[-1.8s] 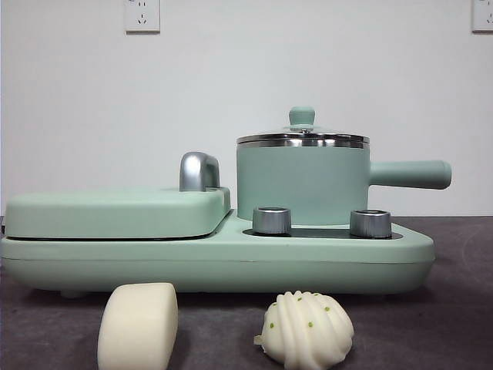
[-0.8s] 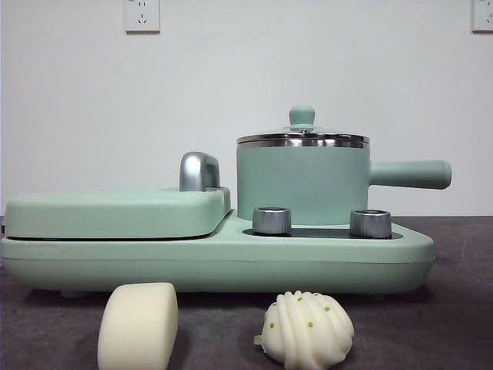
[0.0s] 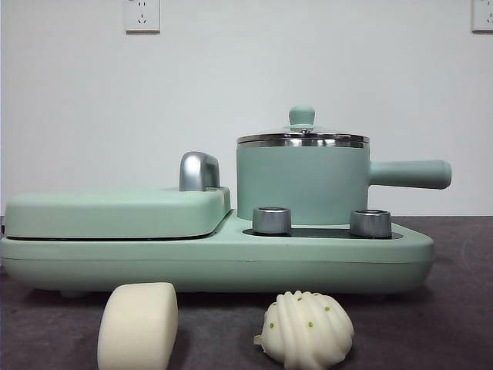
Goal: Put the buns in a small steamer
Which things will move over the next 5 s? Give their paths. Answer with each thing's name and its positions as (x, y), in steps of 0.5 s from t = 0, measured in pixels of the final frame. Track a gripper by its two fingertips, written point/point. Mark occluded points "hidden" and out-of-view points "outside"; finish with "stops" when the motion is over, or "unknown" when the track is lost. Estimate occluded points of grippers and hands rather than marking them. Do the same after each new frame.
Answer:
left gripper: outside outside outside outside (18, 17)/(14, 22) (42, 2)/(17, 23) (140, 23)/(118, 44) (227, 58)/(205, 74) (286, 81)/(263, 92) (313, 102)/(291, 110) (320, 117)/(299, 122)
right gripper: outside outside outside outside (487, 29)/(491, 35) (484, 27)/(490, 33) (479, 20)/(485, 26) stops

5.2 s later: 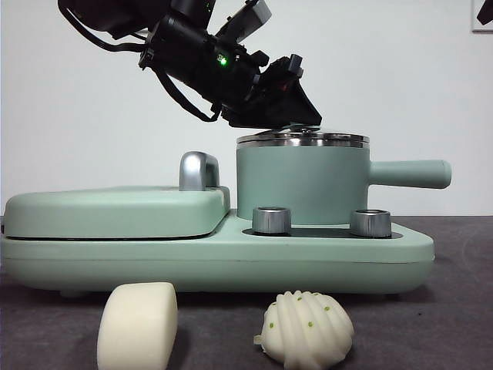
glass pot lid with green knob: (303, 131) (303, 131) (297, 114) (260, 68) (157, 54) (88, 32) (64, 27) stops
smooth white bun: (138, 330) (138, 330) (138, 330) (138, 330) (138, 330) (138, 330) (138, 330) (138, 330) (138, 330) (132, 334) (167, 196)
left gripper: (320, 120)/(300, 123) (320, 119)/(305, 122) (313, 98)/(299, 102) (279, 44)/(267, 51) (187, 26)/(183, 40) (118, 7)/(117, 16) (91, 0)/(91, 9) stops
right gripper: (478, 18)/(483, 24) (478, 18)/(483, 24) (478, 18)/(483, 24) (472, 16)/(480, 25) (445, 11)/(468, 27) (376, 24)/(400, 48) (249, 74)/(278, 101) (144, 224)/(193, 206) (112, 351)/(156, 316) (128, 363)/(153, 329) (163, 201)/(205, 198)

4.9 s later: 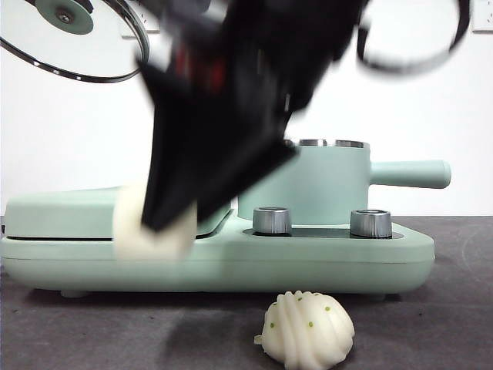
smooth white bun: (155, 219) (252, 37) (309, 45) (292, 126) hidden hidden hidden hidden hidden hidden hidden
pleated bun with green specks: (307, 331) (307, 331) (307, 331) (307, 331) (307, 331) (307, 331) (307, 331) (307, 331) (307, 331) (314, 325) (356, 238)
right gripper: (151, 227)/(193, 218) (244, 28)/(288, 57) (298, 40)/(337, 57) (281, 127)/(314, 131) (274, 170)/(304, 172) (268, 129)/(309, 136) (272, 67)/(317, 86) (284, 125)/(327, 139) (288, 273)/(326, 252) (285, 343)/(323, 313) (339, 251)/(380, 230)

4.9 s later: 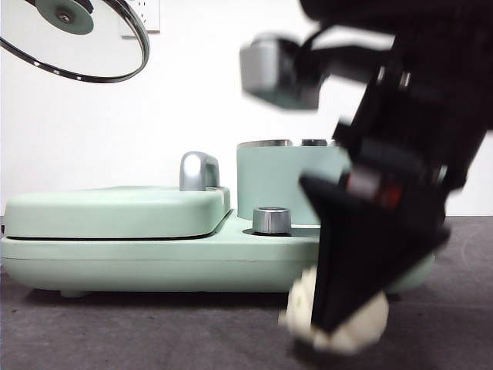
glass pot lid with green knob: (63, 28) (63, 28) (63, 28) (63, 28) (63, 28) (65, 29) (109, 39) (206, 66) (271, 87) (295, 109) (301, 123)
pleated bun with green specks: (336, 310) (405, 64) (339, 114) hidden hidden hidden hidden hidden hidden hidden hidden
left gripper: (91, 0)/(90, 9) (91, 0)/(90, 9) (91, 0)/(90, 9) (91, 0)/(90, 9) (91, 0)/(90, 9) (93, 0)/(92, 11) (137, 11)/(136, 24) (227, 40)/(221, 51) (288, 65)/(277, 72) (312, 92)/(298, 96) (317, 108)/(304, 111)
right gripper: (322, 329)/(356, 299) (379, 60)/(436, 63) (319, 112)/(362, 112) (289, 148)/(326, 147) (281, 54)/(320, 65) (333, 43)/(377, 62) (377, 76)/(423, 97) outside outside outside outside

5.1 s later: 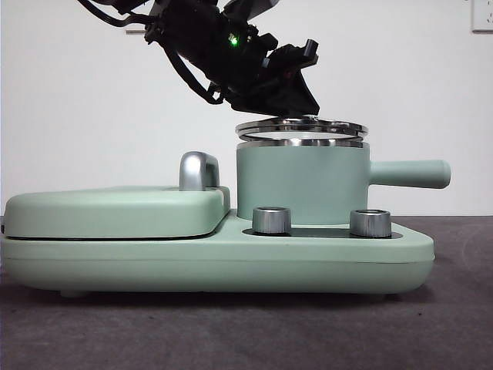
left gripper: (318, 110)/(304, 113) (320, 119)/(306, 122) (320, 120)/(306, 123) (320, 120)/(305, 123) (312, 120)/(283, 125) (247, 66)/(217, 83) (155, 32)/(122, 55) (74, 71)/(37, 91) (54, 91)/(18, 110) (43, 96)/(25, 106) (36, 95)/(29, 100)
right gripper: outside (469, 2)/(491, 39) (471, 5)/(491, 42) (471, 5)/(491, 42) (474, 8)/(491, 45) (471, 9)/(491, 46) (400, 30)/(449, 67) (346, 73)/(392, 106) (330, 78)/(375, 109) (340, 83)/(361, 98) (346, 86)/(353, 92)

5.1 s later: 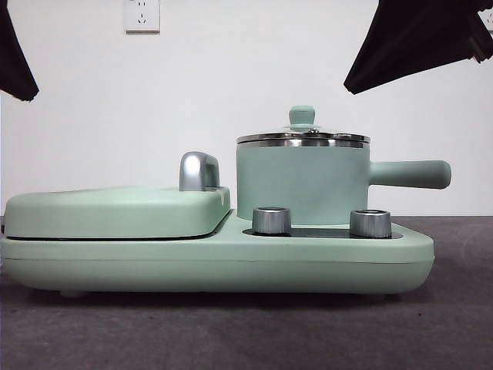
right gripper: (346, 86)/(353, 92) (346, 86)/(353, 92) (346, 86)/(353, 92) (346, 83)/(353, 90) (366, 48)/(372, 55) outside outside outside outside outside outside

